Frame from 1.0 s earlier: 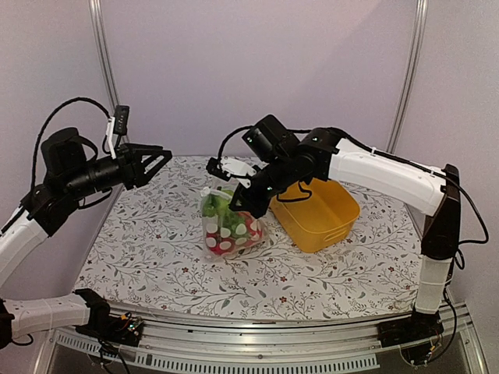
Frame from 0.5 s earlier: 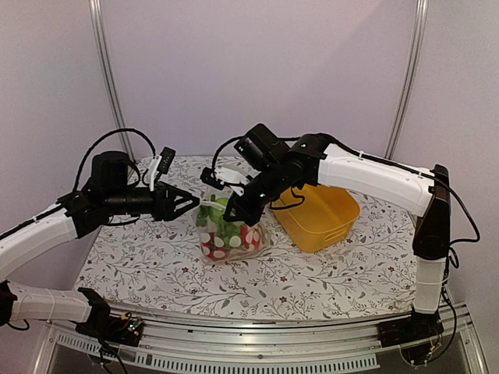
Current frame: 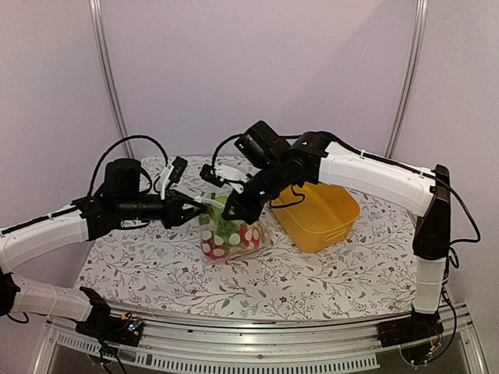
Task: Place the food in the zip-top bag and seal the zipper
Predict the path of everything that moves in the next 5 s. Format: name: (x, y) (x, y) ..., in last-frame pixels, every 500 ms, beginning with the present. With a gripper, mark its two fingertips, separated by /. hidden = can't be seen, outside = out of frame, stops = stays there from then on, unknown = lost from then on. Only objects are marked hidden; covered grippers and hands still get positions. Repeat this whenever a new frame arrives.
polka-dot zip-top bag of toy food: (231, 225) (227, 222) (227, 223) (224, 228) (223, 228) (224, 221) (224, 220) (220, 226) (222, 224) (209, 232) (217, 238)
robot's left gripper: (203, 206)/(206, 209) (205, 197)/(205, 198) (207, 203)/(207, 204) (196, 207)/(200, 212) (193, 213)/(195, 215) (194, 207)/(194, 207) (193, 207)/(193, 207) (192, 207)/(192, 207) (192, 206)/(192, 206) (200, 197)/(200, 197) (201, 205)/(201, 205)
robot's right gripper: (225, 218)/(225, 217) (221, 220)/(228, 209) (211, 208)/(215, 201) (207, 219)/(207, 218) (205, 216)/(205, 216) (206, 210)/(212, 202) (214, 184)/(220, 180) (208, 226)/(213, 222) (216, 202)/(226, 193) (209, 185)/(219, 166) (200, 200)/(202, 180)

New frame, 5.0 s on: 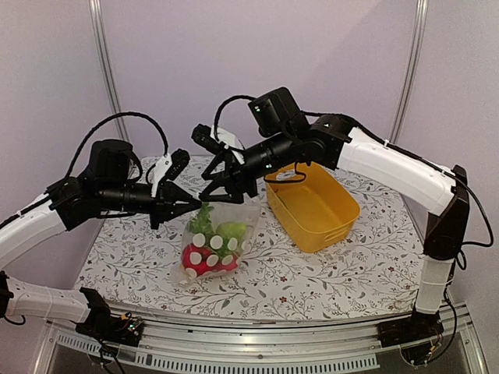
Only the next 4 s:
polka-dot zip-top bag of toy food: (217, 238) (214, 239) (215, 237) (216, 236) (216, 235) (216, 231) (215, 228) (218, 221) (228, 216)
robot's left gripper: (201, 205)/(201, 205) (196, 207)/(196, 207) (192, 205)/(192, 205) (187, 202)/(187, 202) (176, 199)/(176, 199) (172, 197)/(172, 197) (175, 193)/(175, 193) (151, 152)/(181, 159) (131, 130)/(163, 131)
robot's right gripper: (200, 200)/(202, 180) (192, 207)/(192, 197) (192, 201)/(192, 200) (199, 201)/(200, 199) (231, 209)/(231, 207) (254, 213)/(254, 211) (254, 209)/(261, 198) (276, 160)/(298, 152) (323, 95)/(354, 99)

